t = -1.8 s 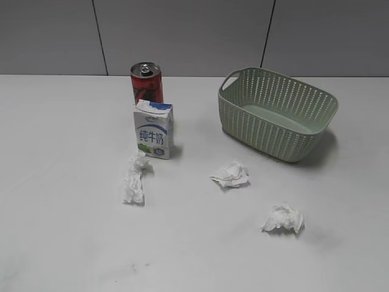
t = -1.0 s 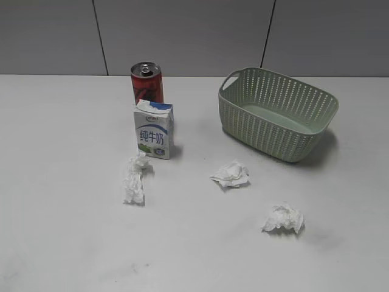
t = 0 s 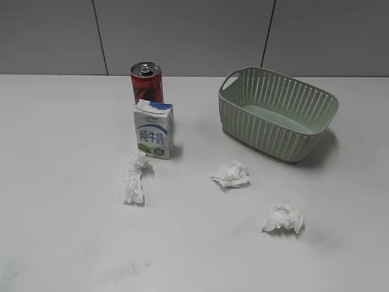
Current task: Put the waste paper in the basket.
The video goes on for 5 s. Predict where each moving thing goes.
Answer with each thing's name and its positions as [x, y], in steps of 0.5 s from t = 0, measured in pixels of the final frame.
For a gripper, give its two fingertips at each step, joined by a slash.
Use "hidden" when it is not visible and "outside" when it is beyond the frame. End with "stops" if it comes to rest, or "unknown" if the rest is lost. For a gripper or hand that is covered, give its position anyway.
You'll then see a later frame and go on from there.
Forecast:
crumpled white tissue: [283, 219] [283, 219] [283, 219] [284, 220] [290, 221] [292, 132] [278, 84] [254, 112] [247, 111] stops
robot's right gripper: outside [368, 201]/outside [276, 196]/[310, 183] [267, 220]/[299, 207] [276, 227]/[290, 222] [272, 140]/[278, 138] [287, 59]/[295, 58] [279, 81]/[313, 74] [343, 93]/[380, 78] outside outside

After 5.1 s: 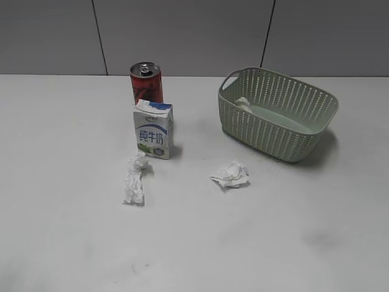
long twisted white tissue: [136, 178] [136, 178] [136, 179] [134, 183] [126, 176] [138, 109] [223, 59] [264, 92] [262, 115] stops
robot's left gripper: outside [10, 132]/[44, 150] [111, 169]/[136, 185] [124, 179]/[146, 192] [129, 196]/[130, 197] [128, 124]/[128, 124] [233, 53]/[233, 53] [271, 64]/[281, 68] [252, 65]/[281, 81] [171, 30]/[201, 39] [45, 47]/[79, 58]

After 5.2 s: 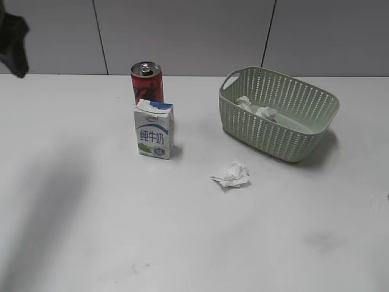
crumpled white tissue: [231, 175] [231, 175] [231, 175] [231, 175] [233, 175] hidden hidden [285, 64] [298, 90] [314, 57] [300, 95]
robot's left gripper: outside/[19, 73] outside outside stops
robot's right gripper: outside [260, 150]/[282, 127] [217, 163]/[248, 153] [213, 170]/[241, 160] [215, 184]/[242, 173] [227, 181]/[233, 178] [237, 121]/[237, 121] [278, 66]/[278, 66] [265, 91]/[298, 87] [284, 57]/[323, 48] [273, 57]/[308, 50]

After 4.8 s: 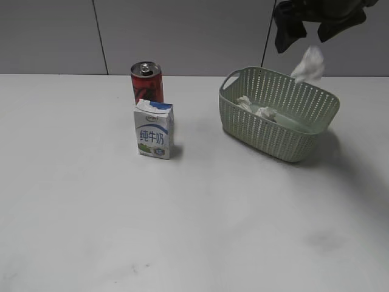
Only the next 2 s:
crumpled white tissue: [309, 66] [289, 126] stops
robot's right gripper: [279, 47]/[316, 39] [277, 64]/[312, 56] [367, 39]/outside outside outside

